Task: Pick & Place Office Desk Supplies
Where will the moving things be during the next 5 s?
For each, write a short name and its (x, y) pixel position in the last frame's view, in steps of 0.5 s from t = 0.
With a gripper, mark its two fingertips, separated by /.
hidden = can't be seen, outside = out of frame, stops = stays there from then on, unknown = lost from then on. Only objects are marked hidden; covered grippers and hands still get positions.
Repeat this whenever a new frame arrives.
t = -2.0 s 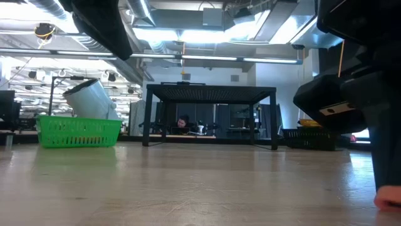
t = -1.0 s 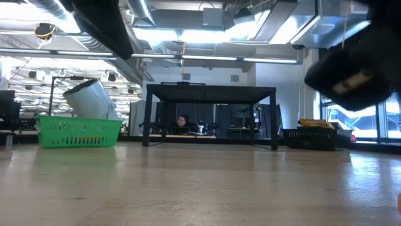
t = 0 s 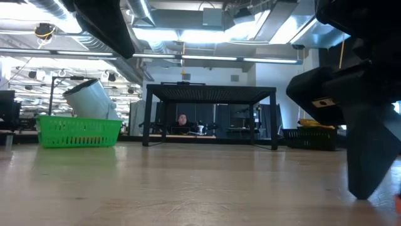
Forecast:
orange scissors: (398, 205) (368, 159) (282, 60) hidden hidden hidden hidden hidden hidden hidden hidden
robot's left gripper: (131, 58)/(132, 55) (131, 58)/(132, 55) (134, 56)/(136, 54) (144, 48)/(148, 46) (153, 44)/(158, 44) (156, 45)/(160, 45) (135, 59)/(134, 54) (129, 60)/(127, 53) stops
robot's right gripper: outside/(373, 205) (398, 203)/(396, 202) (254, 47)/(253, 47) outside outside (321, 55)/(321, 55) outside outside outside outside outside

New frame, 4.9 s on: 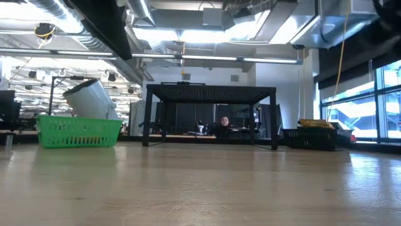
red plastic basket: hidden hidden hidden hidden hidden hidden (397, 134) (396, 137) (386, 139) (370, 140) (347, 88)
robot's left gripper: (129, 60)/(127, 53) (129, 60)/(127, 53) (129, 60)/(127, 54) (140, 57)/(137, 55) (146, 53)/(144, 48) (146, 53)/(144, 48) (146, 53)/(144, 48) (146, 53)/(144, 48) (146, 53)/(144, 48) (163, 39)/(163, 32) (176, 29)/(178, 21)
robot's right gripper: outside (359, 58)/(352, 60) (387, 83)/(390, 88) (388, 88)/outside outside outside outside outside outside outside (384, 83)/(383, 84)

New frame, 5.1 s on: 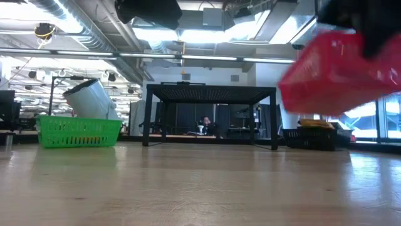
red plastic basket: (341, 75) (276, 24) (252, 48) (249, 58) (246, 69) (246, 75) stops
robot's right gripper: (369, 63)/(367, 63) (291, 3)/(291, 4) (255, 41)/(255, 41) (246, 60)/(246, 61) (246, 74)/(245, 74) (249, 75)/(248, 75) (250, 75)/(249, 75) (250, 62)/(249, 63) (282, 35)/(283, 39) (345, 82)/(338, 83) (349, 120)/(336, 117)

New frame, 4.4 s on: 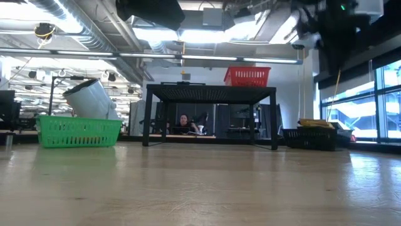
black plastic basket: (316, 138) (316, 138) (316, 138) (317, 138) (325, 135) (333, 133) (328, 131) (305, 130) (283, 129) (273, 132) (266, 137)
robot's left gripper: (179, 28)/(182, 22) (179, 28)/(182, 22) (179, 28)/(183, 22) (179, 28)/(183, 22) (179, 28)/(183, 22) (180, 28)/(183, 21) (180, 28)/(183, 20) (179, 27)/(183, 20) (176, 25)/(179, 16) (171, 20)/(173, 10) (171, 20)/(173, 10)
robot's right gripper: (333, 71)/(329, 73) (346, 116)/(333, 112) (347, 132)/(333, 128) (350, 141)/(335, 136) (342, 136)/(340, 135) (356, 136)/(355, 136) (338, 112)/(337, 112) (342, 96)/(341, 96) (292, 108)/(291, 108) (271, 111)/(267, 109) (291, 91)/(277, 92)

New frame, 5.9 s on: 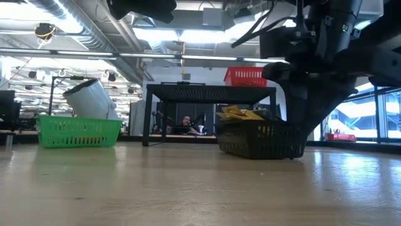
black plastic basket: (263, 139) (265, 139) (231, 87) (194, 31) (198, 35) (205, 63) (211, 68) (211, 70) (209, 72) stops
robot's left gripper: (172, 20)/(173, 10) (172, 20)/(173, 10) (151, 2)/outside outside outside outside outside outside outside outside outside
robot's right gripper: (303, 135)/(291, 130) (294, 131)/(292, 131) (275, 65)/(274, 65) outside (208, 20)/(208, 20) (213, 53)/(213, 52) (220, 61)/(219, 60) (219, 61)/(219, 61) (217, 61)/(217, 60) (216, 59)/(216, 58) (230, 11)/(230, 15)

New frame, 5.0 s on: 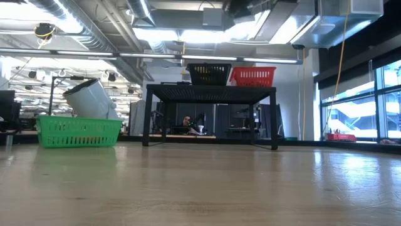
green plastic basket: (79, 132) (79, 132) (79, 132) (79, 132) (79, 132) (78, 131) (85, 127) (117, 118) (126, 122) (131, 128) (137, 134)
robot's left gripper: outside (102, 72)/(102, 73) (95, 95)/(94, 98) (87, 110)/(89, 112) (83, 126)/(85, 126) (74, 136)/(75, 136) (75, 131)/(75, 131) (135, 98)/(135, 98) (147, 115)/(148, 114) (151, 117)/(159, 108) (128, 67)/(115, 56)
robot's right gripper: (229, 16)/(230, 19) outside/(261, 2) (324, 29)/(314, 33) (341, 31)/(331, 38) (339, 28)/(328, 35) stops

